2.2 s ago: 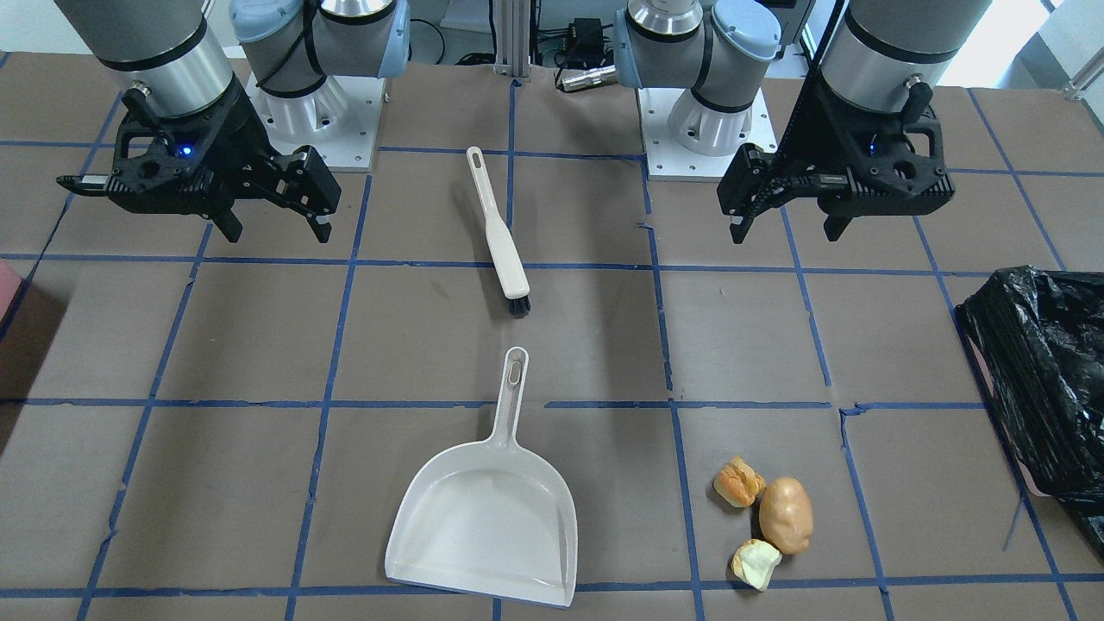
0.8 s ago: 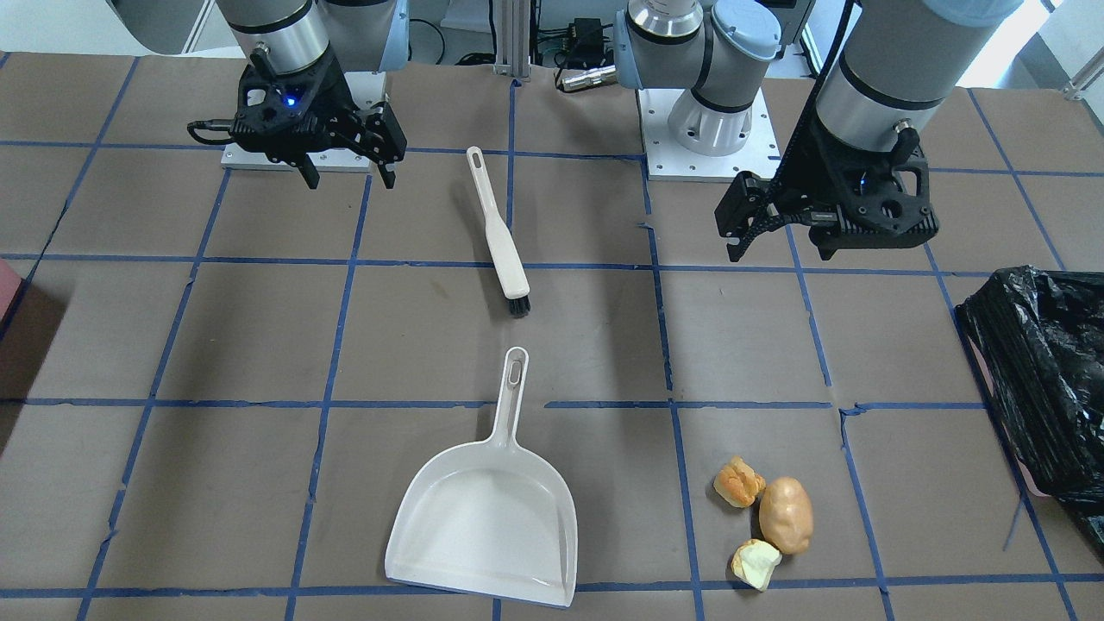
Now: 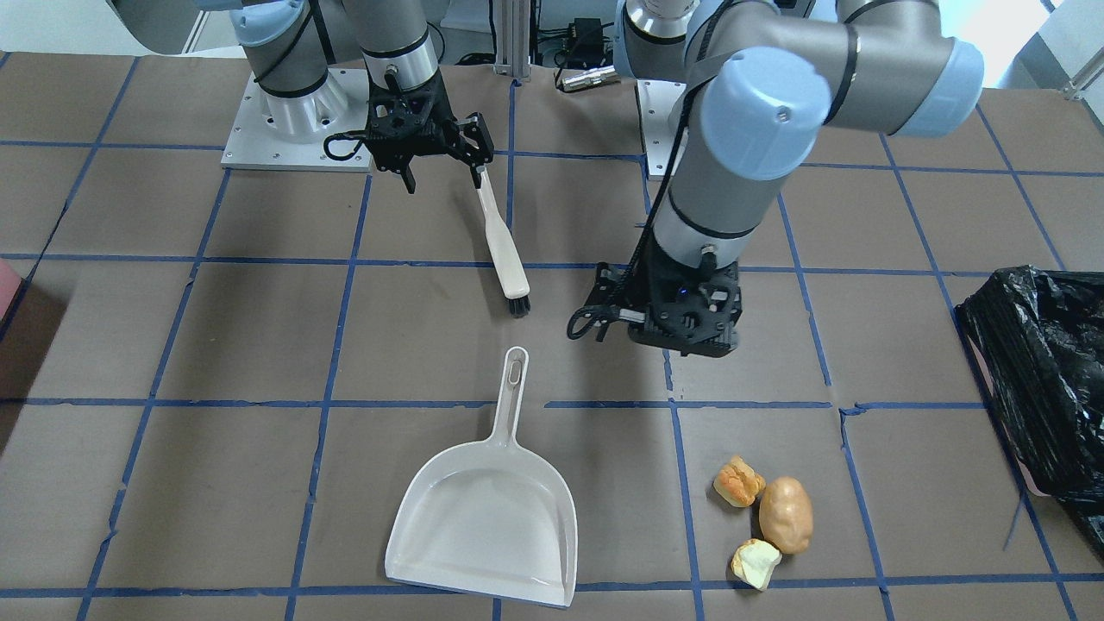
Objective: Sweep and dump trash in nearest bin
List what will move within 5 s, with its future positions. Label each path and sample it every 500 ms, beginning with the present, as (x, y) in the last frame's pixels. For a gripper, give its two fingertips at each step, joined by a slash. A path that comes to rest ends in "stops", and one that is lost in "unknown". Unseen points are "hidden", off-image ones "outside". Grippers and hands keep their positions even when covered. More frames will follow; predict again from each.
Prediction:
white hand brush: (500, 238) (500, 238) (500, 238) (500, 238) (500, 238) (500, 238) (500, 238) (501, 241) (502, 244) (505, 250) (511, 261)
white dustpan: (486, 502) (486, 502) (486, 502) (486, 502) (486, 502) (486, 502) (486, 502) (499, 511) (512, 521) (566, 515) (661, 493)
robot's left gripper: (680, 348)/(603, 334) (590, 382)/(520, 362) (557, 386)/(491, 367) (533, 384)/(469, 367) (543, 385)/(481, 369) (542, 388)/(484, 373) (536, 388)/(488, 377) (520, 391)/(498, 386) (530, 396)/(507, 391) (601, 400)/(576, 393) (724, 374)/(697, 363)
robot's right gripper: (476, 186)/(415, 190) (492, 182)/(435, 188) (498, 184)/(442, 192) (510, 188)/(456, 197) (515, 192)/(463, 200) (508, 193)/(457, 201) (516, 198)/(465, 206) (512, 199)/(460, 206) (506, 202)/(463, 208) (495, 209)/(480, 211) (505, 215)/(489, 217)

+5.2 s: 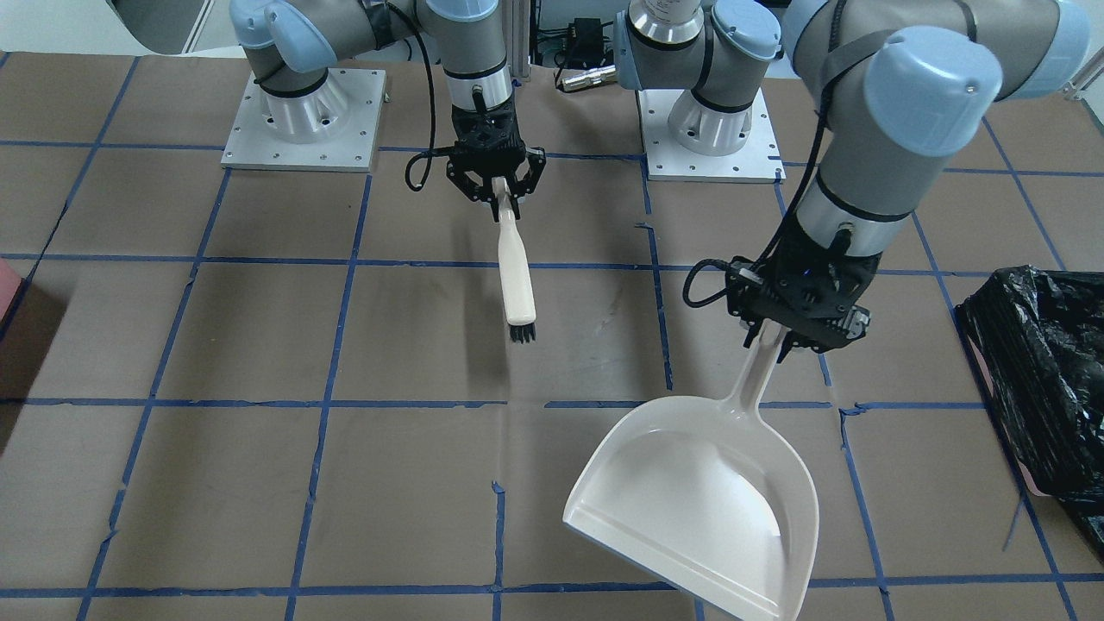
white hand brush: (514, 266) (568, 346) (620, 422) (645, 460) (670, 498) (706, 499) (748, 478) (791, 454) (833, 423) (799, 462) (764, 502)
white dustpan: (702, 483) (798, 435) (887, 392) (887, 421) (887, 449) (881, 464) (872, 468) (864, 473) (861, 473) (862, 479) (863, 485)
brown potato: hidden hidden (785, 514) (785, 514) (785, 514) (796, 512) (815, 508) (833, 505) (845, 499) (839, 501) (832, 503)
orange-crusted bread piece: hidden hidden (738, 483) (738, 483) (738, 483) hidden hidden hidden (807, 444) (807, 448) (806, 453)
pale yellow bread piece: hidden hidden (756, 562) (756, 562) (756, 562) (769, 562) (790, 560) (807, 557) (790, 545) stops
robot's left gripper: (773, 357)/(747, 345) (876, 327)/(852, 311) (993, 303)/(972, 286) (1045, 328)/(1026, 309) (1018, 389)/(1002, 369) (994, 417)/(980, 397) (981, 427)/(967, 406) (981, 427)/(967, 406) (978, 427)/(964, 406) (969, 428)/(955, 407) (968, 431)/(953, 411)
robot's right gripper: (516, 218)/(499, 221) (549, 258)/(531, 260) (615, 349)/(595, 350) (644, 405)/(625, 406) (672, 432)/(653, 433) (685, 442)/(666, 443) (726, 428)/(707, 430) (773, 392)/(755, 394) (815, 357)/(796, 360) (795, 345)/(776, 348) (725, 426)/(706, 429)

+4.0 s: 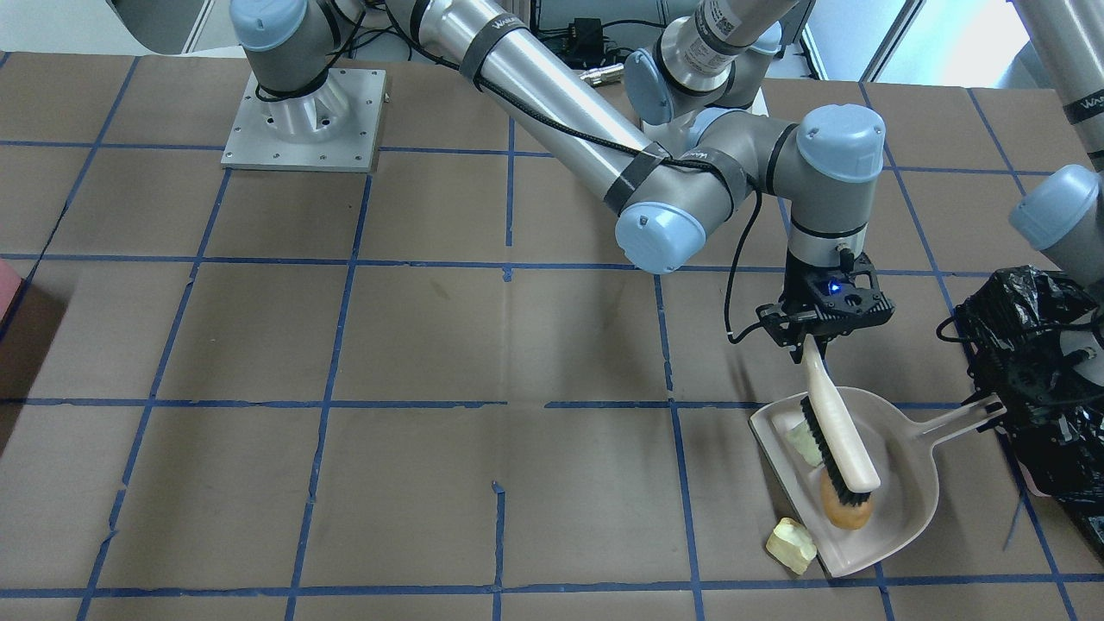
white hand brush: (835, 421) (800, 461) (765, 501) (730, 541) (753, 517) (777, 490) (820, 431) (828, 428) (759, 467) (626, 420) (536, 368)
white dustpan: (861, 473) (862, 479) (863, 485) (864, 492) (858, 493) (852, 493) (850, 493) (847, 493) (849, 496) (863, 503) (908, 483)
brown potato: (845, 499) (839, 501) (833, 503) (826, 505) (828, 505) (831, 505) (852, 489) (862, 480) (862, 483) (876, 487) (919, 465)
orange-crusted bread piece: (807, 443) (807, 448) (806, 452) (806, 457) (802, 458) (799, 458) (813, 449) (820, 444) (822, 447) (831, 452) (837, 455)
pale yellow bread piece: (790, 545) (790, 547) (790, 549) (790, 550) hidden hidden hidden (826, 524) hidden hidden (856, 545)
robot's left gripper: (978, 427)/(964, 406) (969, 428)/(955, 407) (969, 431)/(953, 411) (962, 431)/(946, 411) (959, 431)/(943, 411) (952, 433)/(937, 413) (952, 433)/(936, 413) (951, 433)/(936, 413) (948, 436)/(933, 416) (942, 442)/(926, 422) (1006, 423)/(985, 403)
robot's right gripper: (813, 358)/(795, 361) (798, 342)/(779, 345) (727, 423)/(708, 427) (708, 465)/(689, 468) (722, 452)/(704, 456) (750, 432)/(733, 437) (787, 383)/(773, 390) (797, 373)/(784, 381) (718, 437)/(699, 445) (580, 387)/(559, 390) (537, 277)/(518, 276)

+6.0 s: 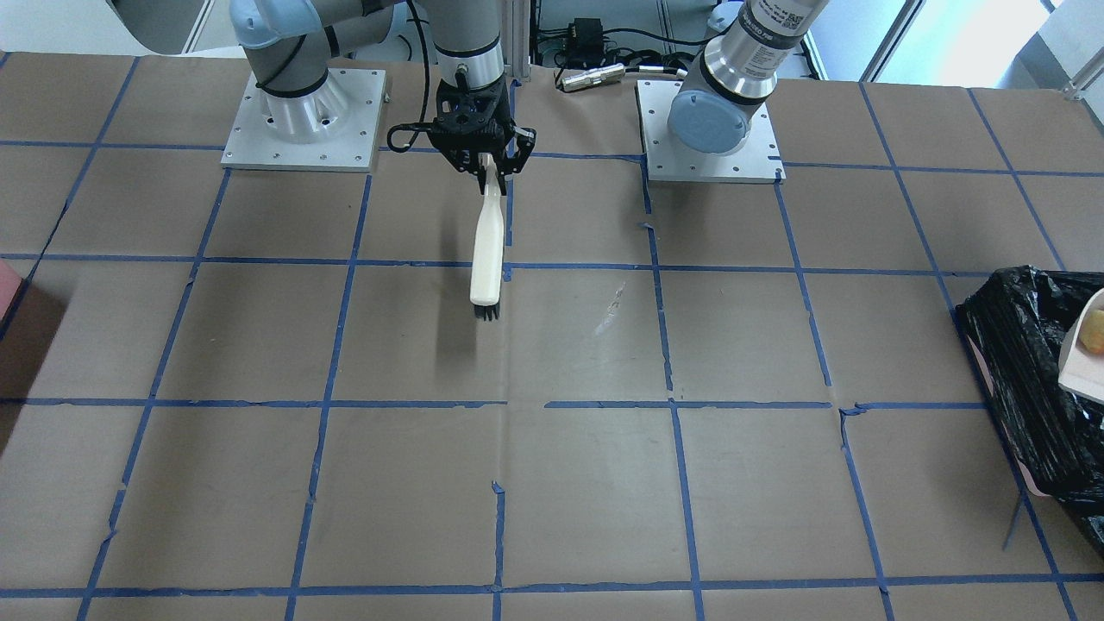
white dustpan: (1102, 354) (1102, 334) (1102, 314) (1102, 314) (1102, 315) (1102, 315) (1102, 318) (1102, 318) (1102, 317) (1073, 328) (942, 389)
orange-crusted bread piece: hidden hidden hidden hidden (1098, 299) (1100, 318) (1097, 376) (1095, 409) stops
robot's left gripper: outside outside outside outside outside outside outside outside outside outside (1048, 336)/(1019, 318)
robot's right gripper: (502, 193)/(486, 193) (516, 191)/(500, 192) (508, 193)/(492, 195) (506, 196)/(490, 196) (509, 202)/(493, 203) (512, 204)/(488, 204) (524, 203)/(472, 204) (510, 196)/(447, 194) (430, 176)/(358, 168) (379, 163)/(295, 148) (333, 222)/(244, 202)

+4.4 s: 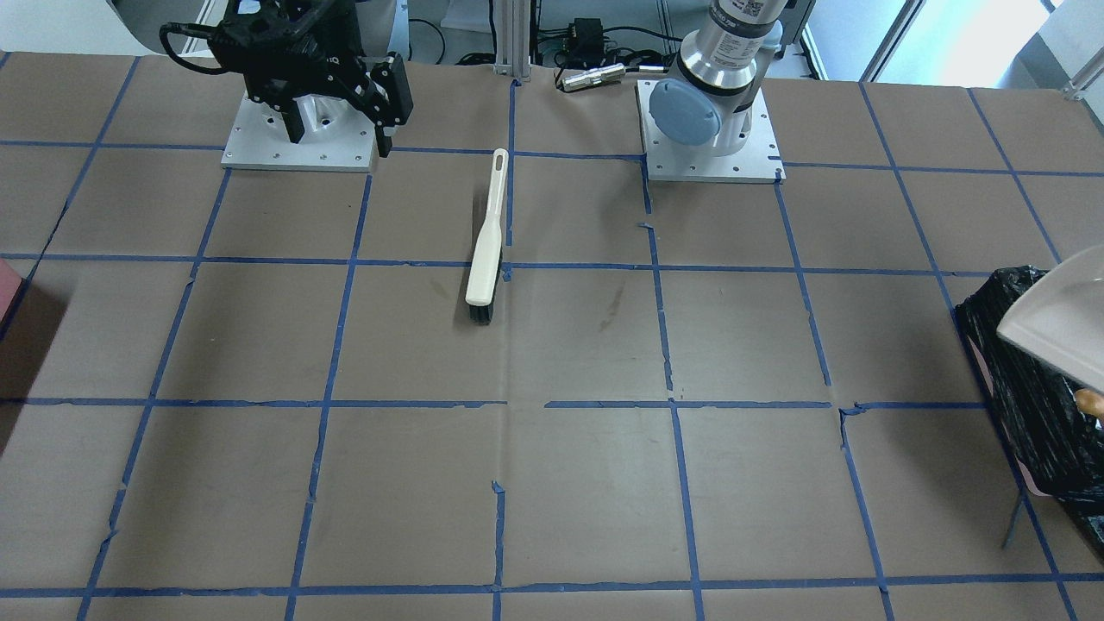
white dustpan: (1101, 316) (970, 376) (839, 436) (708, 496) (636, 512) (578, 512) (523, 510) (490, 508) stops
robot's left gripper: outside (1096, 320)/(1067, 303) (916, 370)/(889, 354) (766, 369)/(741, 359) (671, 381)/(646, 375) (578, 394)/(554, 389) (536, 397)/(513, 392) (522, 392)/(500, 388) (527, 385)/(493, 380) (620, 360)/(549, 358) (754, 281)/(676, 281)
robot's right gripper: (384, 155)/(303, 141) (348, 214)/(260, 196) (307, 229)/(217, 209) stops

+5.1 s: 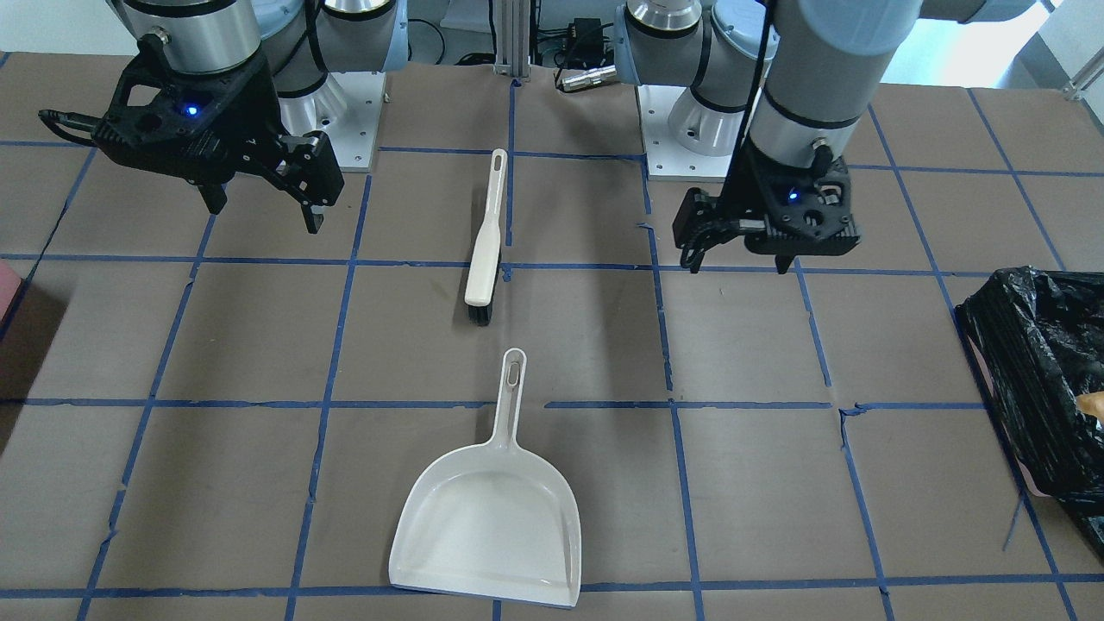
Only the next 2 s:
robot's left gripper: (772, 269)/(693, 269) (832, 218)/(746, 216) (828, 218)/(742, 215) (834, 225)/(747, 223) (839, 225)/(752, 226)
robot's right gripper: (312, 227)/(222, 209) (317, 227)/(227, 212) (313, 230)/(222, 214) (292, 242)/(203, 230) (303, 253)/(213, 247)

